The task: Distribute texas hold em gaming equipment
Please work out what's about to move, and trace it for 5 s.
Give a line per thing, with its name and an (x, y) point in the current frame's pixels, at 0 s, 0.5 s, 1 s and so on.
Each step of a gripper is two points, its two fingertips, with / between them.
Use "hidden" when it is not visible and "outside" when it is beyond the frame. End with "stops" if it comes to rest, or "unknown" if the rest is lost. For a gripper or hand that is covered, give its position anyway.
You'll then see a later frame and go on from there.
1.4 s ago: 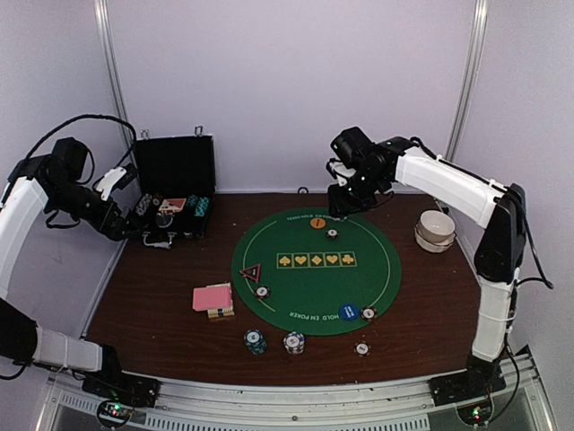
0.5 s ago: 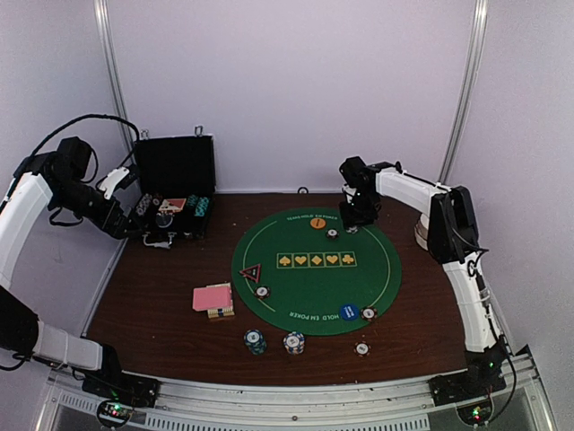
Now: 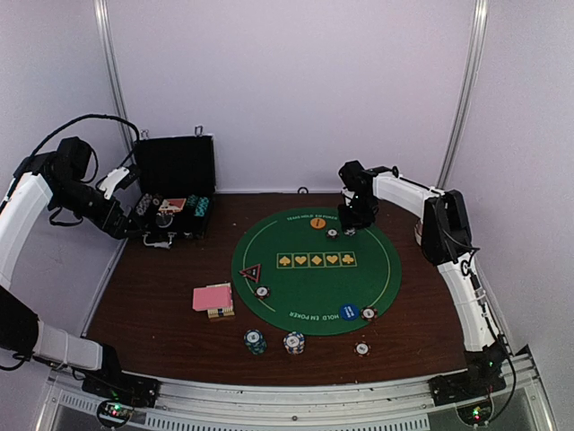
right gripper: (343, 230)/(357, 228) (334, 212)/(346, 213) (325, 194)/(334, 197) (290, 244)/(302, 253) (267, 300)/(285, 313) (268, 322)/(287, 333) (273, 344)/(294, 353) (278, 348)/(297, 359) (281, 346)/(299, 355) stops

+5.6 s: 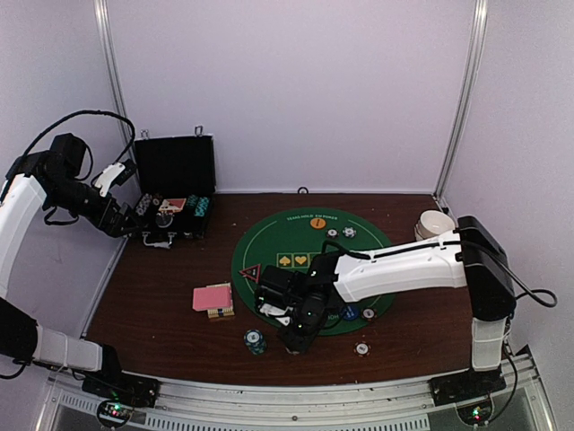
right gripper: (283, 343)/(300, 350) (271, 320)/(289, 327) (268, 313)/(285, 320) (265, 306)/(280, 314) (266, 312)/(283, 320) (270, 324)/(289, 333) (273, 335)/(295, 345) (277, 345)/(298, 356) (281, 349)/(300, 358) (283, 348)/(301, 355) (285, 343)/(303, 350)

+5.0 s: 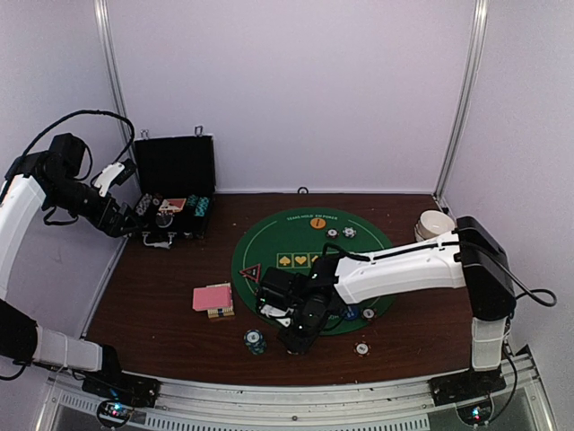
right gripper: (283, 346)/(301, 353) (307, 308)/(324, 315) (329, 301)/(345, 303) (350, 294)/(366, 292) (350, 292)/(365, 293) (339, 270)/(349, 282) (326, 239)/(335, 253) (253, 302)/(271, 316) (236, 340)/(258, 352) (239, 345)/(261, 355) (241, 345)/(261, 353)

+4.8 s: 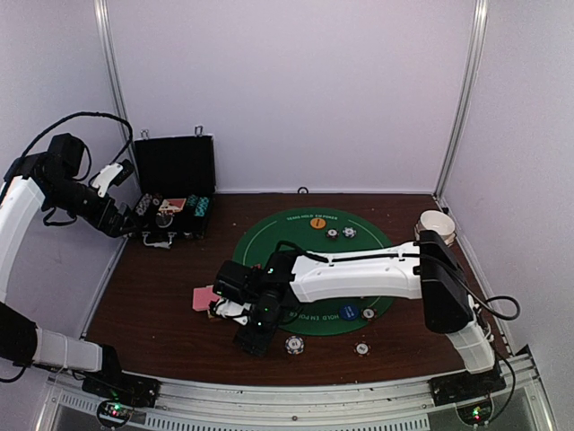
right gripper: (239, 347)/(261, 356) (242, 343)/(261, 350) (242, 339)/(260, 347) (272, 257)/(286, 262) (300, 235)/(312, 236) (308, 231)/(320, 232) (308, 235)/(320, 236) (307, 237)/(320, 237) (303, 237)/(319, 238) (284, 211)/(294, 219) (251, 284)/(270, 296)

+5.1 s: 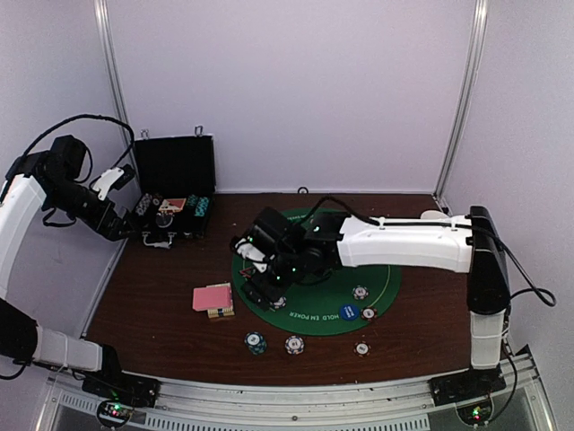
right gripper: (246, 296)/(266, 309) (245, 316)/(266, 328) (245, 336)/(266, 347) (245, 348)/(265, 356) (245, 345)/(264, 352) (245, 345)/(264, 352) (246, 342)/(265, 349) (261, 282)/(277, 290) (266, 277)/(280, 284) (263, 278)/(278, 285) (261, 276)/(278, 284)

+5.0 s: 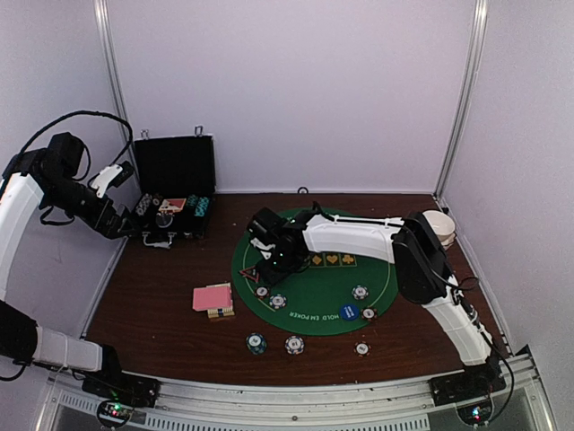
right gripper: (261, 277)/(278, 285) (254, 265)/(272, 277) (236, 329)/(258, 341) (241, 345)/(262, 355) (244, 345)/(263, 352) (245, 345)/(264, 353) (246, 345)/(265, 352) (246, 344)/(265, 351) (250, 333)/(268, 340) (300, 321)/(316, 328) (314, 316)/(331, 324)

